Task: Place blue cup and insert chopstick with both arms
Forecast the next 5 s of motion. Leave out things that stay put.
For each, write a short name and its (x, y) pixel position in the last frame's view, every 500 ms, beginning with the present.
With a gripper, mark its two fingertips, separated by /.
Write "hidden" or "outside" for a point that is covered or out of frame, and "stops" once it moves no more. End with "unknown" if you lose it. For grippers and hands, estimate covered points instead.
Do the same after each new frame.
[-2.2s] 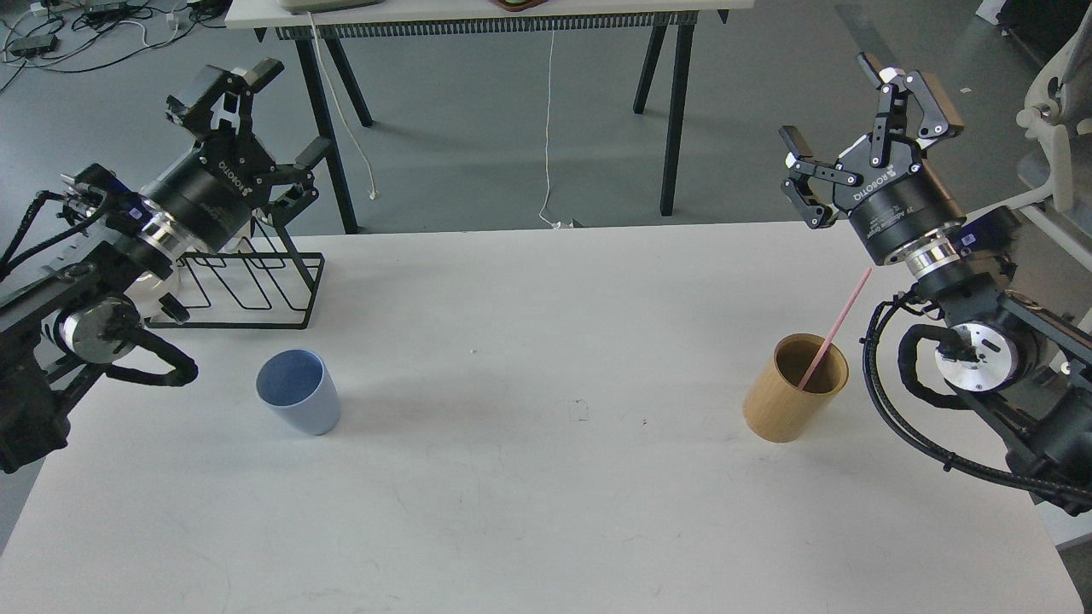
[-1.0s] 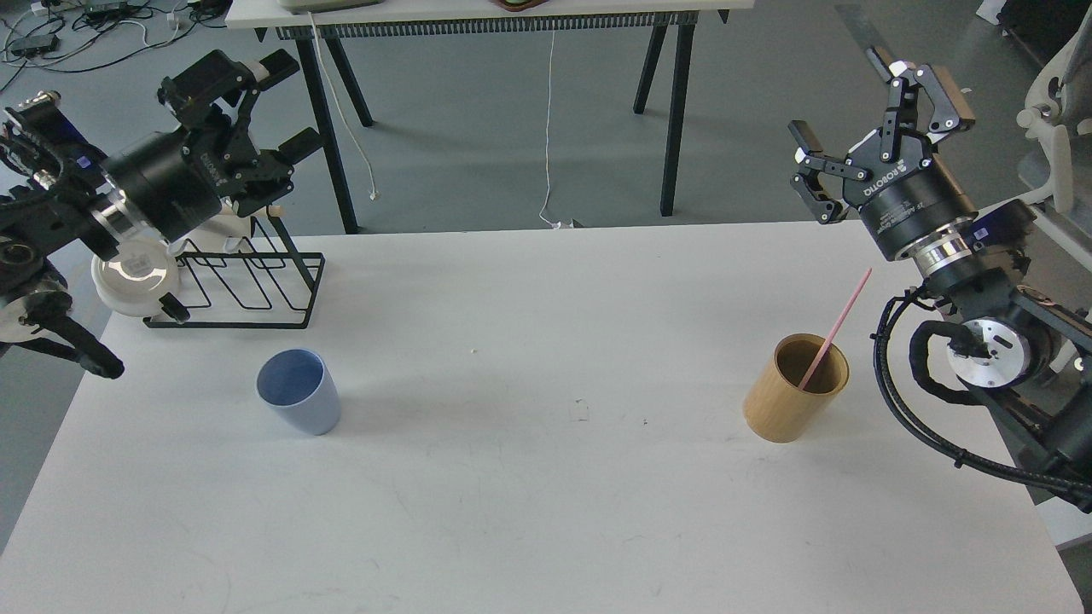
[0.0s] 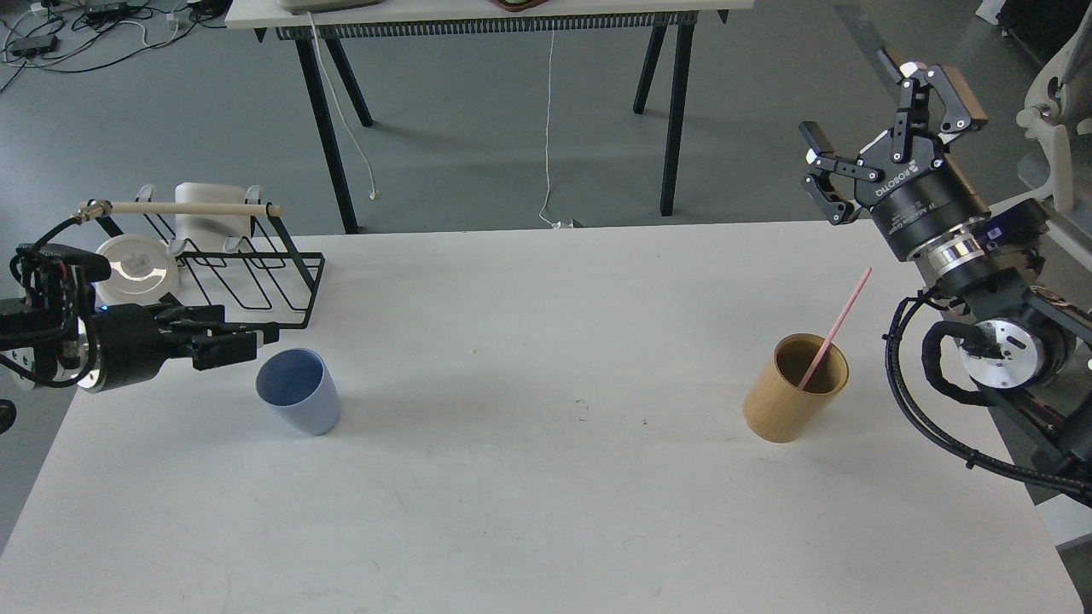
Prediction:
blue cup: (299, 392) (299, 392) (299, 392) (330, 367) (390, 319) (448, 290) (501, 342) (549, 368) (554, 377) (554, 385) (558, 389)
robot's left gripper: (270, 330)/(219, 314) (277, 363)/(227, 349) (277, 365)/(242, 355) (263, 370)/(260, 369) (289, 342)/(289, 342) (444, 264)/(444, 264) (493, 314)/(493, 314) (539, 338)/(539, 338) (547, 349)/(544, 344) (547, 358)/(541, 348) (556, 369)/(541, 343)
robot's right gripper: (879, 51)/(807, 119) (884, 54)/(812, 122) (887, 55)/(816, 123) (893, 55)/(821, 124) (898, 60)/(827, 127) (1033, 34)/(947, 99) (1071, 50)/(983, 112) (1071, 51)/(983, 113) (1071, 52)/(983, 114) stops

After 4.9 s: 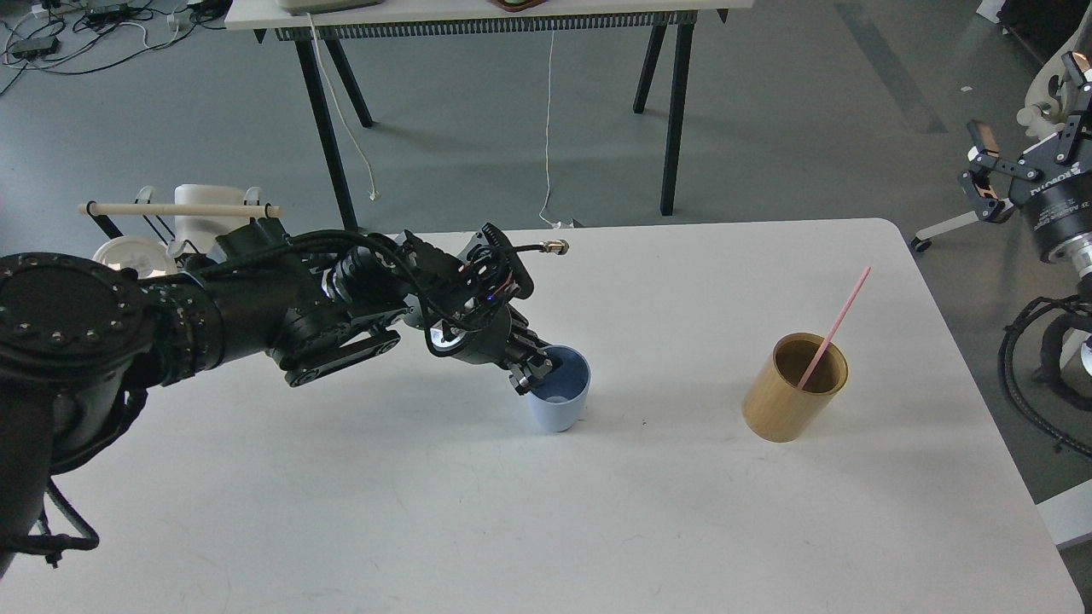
pink chopstick: (824, 346) (824, 346) (824, 346) (824, 346) (823, 346) (819, 340) (823, 300) (841, 153) (597, 220) (555, 279) (562, 343)
robot's left gripper: (554, 368)/(544, 349) (573, 343)/(532, 307) (609, 154)/(572, 188) (549, 67)/(545, 132) (543, 88)/(540, 151) (539, 93)/(536, 156) (541, 97)/(538, 160) (423, 85)/(429, 147) (344, 125)/(355, 185) (342, 133)/(354, 193) (343, 135)/(355, 194)
robot's right gripper: (1066, 55)/(978, 117) (1065, 55)/(977, 118) (1015, 90)/(998, 149) (911, 276)/(950, 294) (837, 271)/(869, 281) (820, 276)/(823, 277) (859, 248)/(859, 248) (882, 66)/(882, 66) (612, 141)/(612, 141) (553, 203)/(558, 202) (541, 221)/(570, 214)

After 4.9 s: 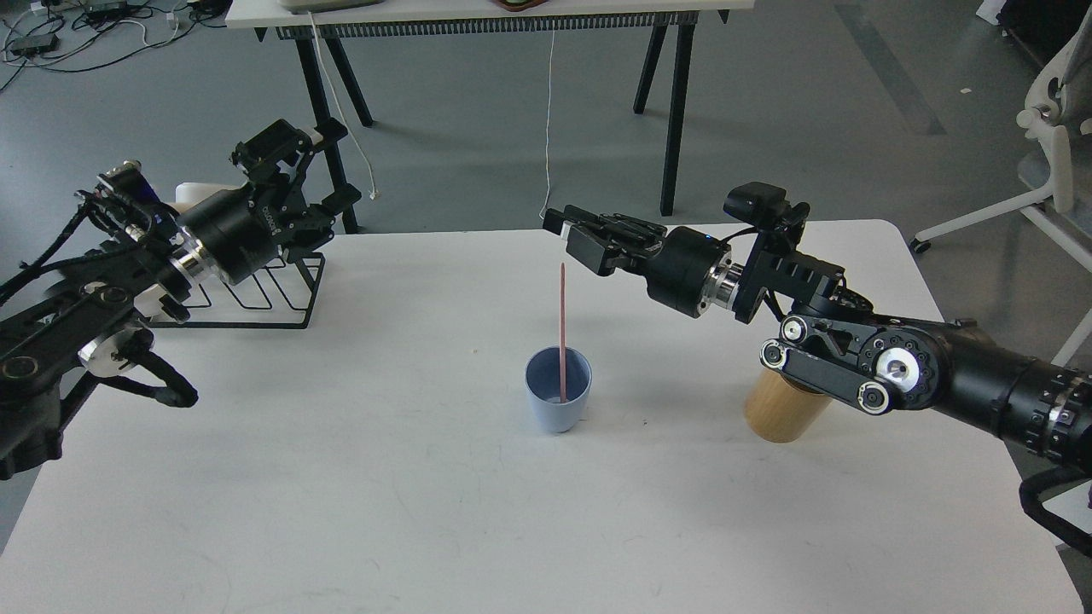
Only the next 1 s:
robot's left gripper: (343, 135)/(355, 194) (349, 126)/(363, 187) (323, 101)/(349, 165)
robot's right gripper: (543, 221)/(570, 215) (644, 60)/(667, 79) (850, 75)/(808, 142)

